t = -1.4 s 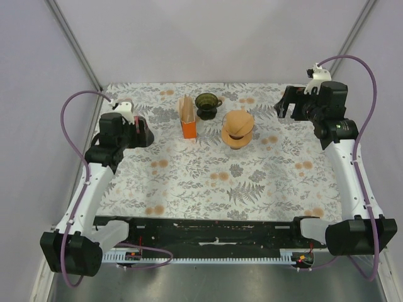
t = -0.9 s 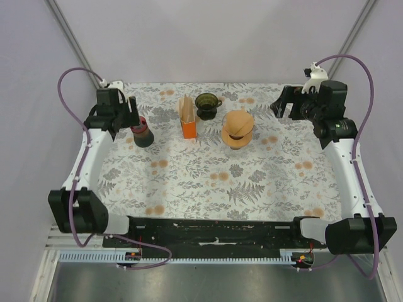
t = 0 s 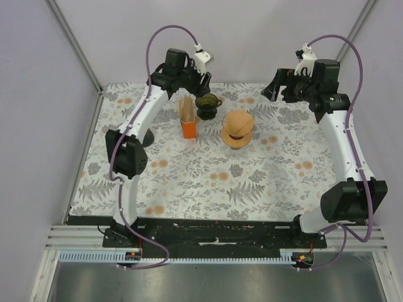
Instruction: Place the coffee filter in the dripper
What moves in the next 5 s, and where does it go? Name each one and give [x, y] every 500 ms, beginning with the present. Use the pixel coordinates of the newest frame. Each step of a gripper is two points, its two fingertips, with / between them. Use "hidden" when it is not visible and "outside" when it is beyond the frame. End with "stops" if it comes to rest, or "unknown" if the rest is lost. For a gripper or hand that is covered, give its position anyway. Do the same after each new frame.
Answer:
dark green glass dripper: [207, 106] [207, 104] [207, 103] [205, 103] [201, 106] [197, 109] [194, 109] [204, 103] [215, 97] [236, 89] [243, 93]
robot's left gripper: [200, 83]/[209, 91] [208, 102]/[215, 111] [208, 108]/[212, 114] [212, 103]/[212, 103] [200, 80]/[200, 80] [195, 125]/[195, 125] [192, 125]/[192, 125] [195, 110]/[192, 130] [171, 82]/[187, 103] [124, 95]/[139, 99] [129, 110]/[135, 117]
robot's right gripper: [263, 93]/[281, 92] [263, 107]/[280, 107] [263, 108]/[281, 107] [264, 108]/[282, 108] [272, 91]/[293, 89] [212, 92]/[231, 83] [197, 106]/[204, 103] [201, 105]/[201, 105] [218, 92]/[218, 92] [250, 78]/[250, 78] [250, 90]/[250, 90]

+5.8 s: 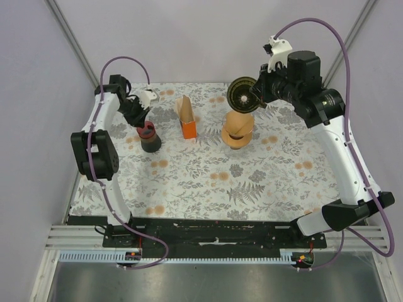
dark green glass dripper: [245, 95] [238, 97] [224, 104] [209, 124] [201, 141] [195, 154] [196, 153] stops
dark carafe with red rim: [149, 137] [167, 149] [190, 160] [197, 164] stops
robot's left gripper: [143, 126]/[144, 127] [165, 142]/[165, 142] [181, 150]/[181, 150] [186, 157]/[192, 159] [167, 131]/[177, 133] [157, 129]/[167, 130] stops
robot's right gripper: [253, 88]/[253, 88] [243, 86]/[243, 86] [229, 96]/[229, 96] [207, 116]/[207, 116] [201, 138]/[201, 138] [197, 147]/[197, 147] [199, 147]/[199, 147] [198, 145]/[198, 145] [198, 144]/[201, 143] [198, 143]/[204, 139] [196, 118]/[201, 115]

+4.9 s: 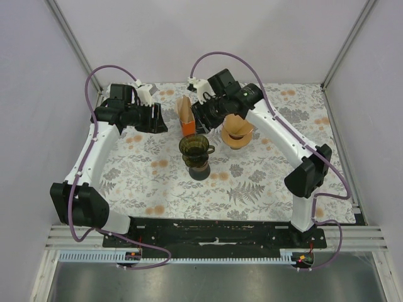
brown paper coffee filter: [188, 111] [188, 111] [188, 111] [188, 110] [186, 103] [182, 88] [179, 74] [178, 74] [177, 74] [175, 76] [175, 77]
robot's left gripper: [157, 128]/[167, 130] [153, 127]/[163, 128] [152, 126]/[162, 127] [151, 126]/[161, 127] [150, 117]/[161, 119] [149, 82]/[162, 91] [163, 76]/[171, 85] [169, 79]/[171, 80] [169, 79]/[171, 80] [168, 83]/[170, 85] [168, 82]/[171, 84]
robot's right gripper: [197, 133]/[203, 127] [189, 98]/[198, 95] [185, 109]/[193, 108] [187, 113]/[187, 113] [185, 103]/[185, 103] [206, 70]/[206, 70] [190, 81]/[190, 81] [187, 83]/[187, 83] stops

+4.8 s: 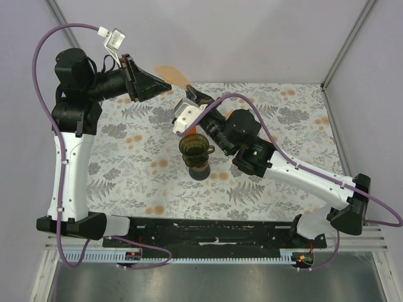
robot's left gripper: [168, 84]/[171, 86] [168, 81]/[170, 83] [168, 79]/[171, 81] [166, 78]/[170, 80] [165, 77]/[167, 78] [164, 80]/[168, 81] [162, 82]/[164, 83] [162, 84]/[164, 85] [162, 82]/[165, 82] [162, 79]/[166, 80] [162, 78]/[166, 79]
robot's right gripper: [186, 86]/[186, 86] [185, 87]/[185, 87] [181, 90]/[181, 90] [181, 88]/[181, 88] [180, 89]/[180, 89] [181, 89]/[181, 89] [181, 89]/[181, 89] [181, 89]/[181, 89] [180, 90]/[180, 90] stops

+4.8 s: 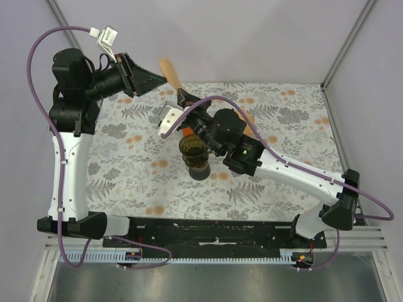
brown paper coffee filter: [171, 75] [171, 75] [171, 75] [171, 80] [170, 84] [168, 85] [168, 85] [174, 86] [178, 100] [180, 113] [184, 110]
robot's left gripper: [162, 79]/[166, 79] [162, 79]/[166, 79] [162, 79]/[165, 79] [161, 80]/[165, 80] [158, 82]/[162, 82] [157, 80]/[161, 79] [160, 79]/[162, 78] [151, 79]/[158, 83] [160, 86]/[166, 103] [170, 93]/[174, 109] [172, 103]/[172, 103]
robot's right gripper: [178, 89]/[178, 89] [178, 90]/[178, 90] [177, 89]/[177, 89] [177, 90]/[177, 90] [176, 89]/[176, 89] [173, 93]/[173, 93] [172, 94]/[172, 94] [196, 87]/[196, 87] [196, 105]/[196, 105] [195, 112]/[195, 112] [193, 113]/[193, 113]

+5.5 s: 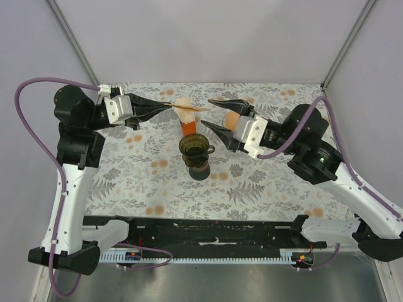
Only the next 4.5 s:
robot's right gripper: [201, 119]/[207, 101] [195, 133]/[197, 116] [189, 129]/[191, 113] [186, 123]/[188, 107] [188, 117]/[191, 101] [188, 122]/[190, 106] [189, 130]/[190, 115] [188, 130]/[189, 114] [186, 127]/[187, 110] [186, 124]/[188, 105]

